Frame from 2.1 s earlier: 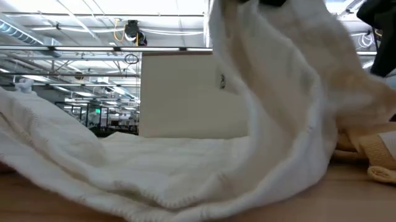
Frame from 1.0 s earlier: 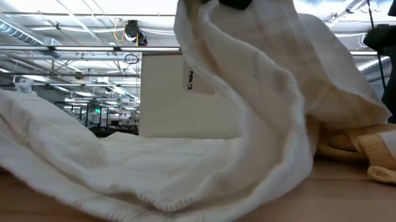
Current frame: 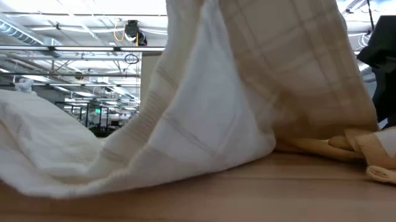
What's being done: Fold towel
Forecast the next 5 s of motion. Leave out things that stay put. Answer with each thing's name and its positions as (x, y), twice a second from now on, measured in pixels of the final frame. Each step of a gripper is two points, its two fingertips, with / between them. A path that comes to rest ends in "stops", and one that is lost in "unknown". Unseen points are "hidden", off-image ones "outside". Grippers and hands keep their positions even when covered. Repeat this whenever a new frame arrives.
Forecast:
white and beige plaid towel: (207, 99) (202, 98) (181, 93) (136, 87) (119, 103) (103, 120) (90, 131) (84, 136) (84, 136) (85, 140) (89, 152)
robot's left gripper: outside outside outside outside outside outside (10, 17)/outside outside outside (121, 2)/outside (141, 98)/(87, 56)
robot's right gripper: (378, 139)/(365, 128) (366, 132)/(365, 132) (334, 72)/(334, 72) (275, 43)/(275, 43) (217, 48)/(217, 48) (191, 53)/(191, 53) (198, 63)/(196, 57) (256, 96)/(245, 94) (258, 139)/(246, 131) (249, 134)/(237, 126) (242, 158)/(230, 149)

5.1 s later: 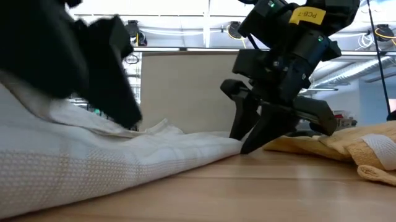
white and beige plaid towel: (90, 154) (108, 125) (125, 95) (142, 72) (156, 60) (171, 60) (183, 78) (185, 117) (192, 157) (192, 156) (193, 154)
robot's left gripper: (139, 130)/(70, 110) (105, 180)/(42, 220) (66, 184)/(61, 186) outside outside outside (125, 4)/(119, 2) (43, 4)/outside outside outside outside
robot's right gripper: (240, 158)/(230, 150) (237, 150)/(237, 150) (244, 150)/(244, 150) outside outside outside (290, 22)/(290, 22) (364, 53)/(364, 53) (379, 106)/(372, 108) (383, 89)/(336, 101) (355, 94)/(321, 100)

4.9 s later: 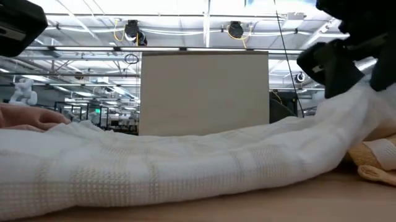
white and beige plaid towel: (192, 155) (194, 154) (193, 156) (193, 156) (193, 156) (193, 156) (193, 157) (190, 144) (181, 111) (173, 91) (170, 100)
robot's left gripper: outside outside outside outside (11, 114)/outside (36, 91)/(12, 97) (28, 102)/(5, 109) (45, 102)/(26, 110) (42, 98)/(22, 107) (36, 83)/outside (26, 137)/outside
robot's right gripper: (367, 88)/(327, 99) (346, 74)/(316, 83) outside/(254, 17) outside/(82, 22) (4, 128)/(39, 116) outside/(35, 121) outside/(29, 135) (10, 179)/(20, 175) outside outside (44, 15)/(44, 15)

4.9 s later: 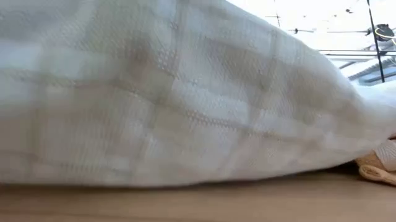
white and beige plaid towel: (170, 96) (170, 117) (173, 143) (186, 147) (198, 150) (201, 150) (201, 123) (215, 123) (226, 128) (233, 136) (235, 138)
robot's left gripper: (22, 132)/outside (72, 128)/(2, 154) (35, 143)/(27, 146) (112, 128)/(111, 128) (118, 132)/(117, 132) (114, 133)/(114, 133) (88, 127)/(87, 128) (141, 64)/(141, 65) (159, 110)/(158, 110) (188, 112)/(187, 113) (207, 135)/(205, 138)
robot's right gripper: (33, 3)/(33, 3) outside/(31, 10) outside/(22, 1) outside/(30, 55) (24, 141)/(61, 121) (13, 194)/(36, 176) outside outside (90, 25)/(94, 26) (169, 45)/(173, 47) (148, 5)/(174, 12)

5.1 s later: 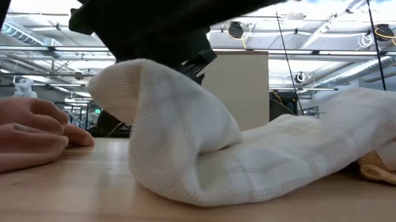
white and beige plaid towel: (235, 139) (246, 140) (258, 141) (269, 135) (272, 126) (272, 128) (278, 148) (285, 153) (284, 151) (282, 151) (284, 154)
robot's left gripper: (212, 133)/(208, 138) (217, 128)/(209, 139) (216, 128)/(208, 139) (217, 127)/(209, 138) (221, 123)/(213, 134) (223, 95)/(218, 107) (190, 126)/(180, 137) (181, 139)/(164, 150) (194, 127)/(178, 138) (166, 133)/(146, 146) (166, 133)/(147, 146)
robot's right gripper: (126, 37)/(163, 38) (115, 97)/(139, 87) (183, 96)/(183, 95) (274, 79)/(275, 79) (334, 33)/(335, 40) (173, 40)/(194, 39) (269, 124)/(276, 114) (318, 132)/(320, 123) (233, 89)/(239, 83) (197, 104)/(203, 96) (270, 127)/(273, 118)

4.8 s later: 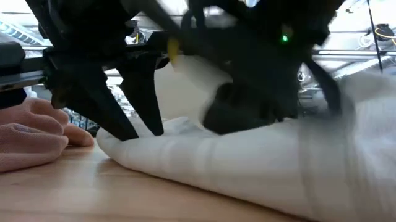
white and beige plaid towel: (282, 154) (288, 154) (288, 154) (288, 154) (288, 154) (289, 153) (278, 127) (265, 93) (265, 89) (268, 91) (271, 94)
robot's left gripper: (164, 135)/(143, 147) (174, 126)/(157, 139) (183, 107)/(170, 120) (171, 123)/(153, 130) (116, 130)/(79, 136) (68, 132)/(12, 139) (70, 132)/(14, 139) (102, 132)/(67, 142) (136, 86)/(118, 96) (133, 84)/(111, 99) (157, 107)/(128, 123)
robot's right gripper: (232, 136)/(236, 128) (291, 78)/(290, 71) (362, 34)/(321, 32) outside outside/(339, 104) outside/(345, 142) (281, 164)/(280, 160) outside outside outside outside

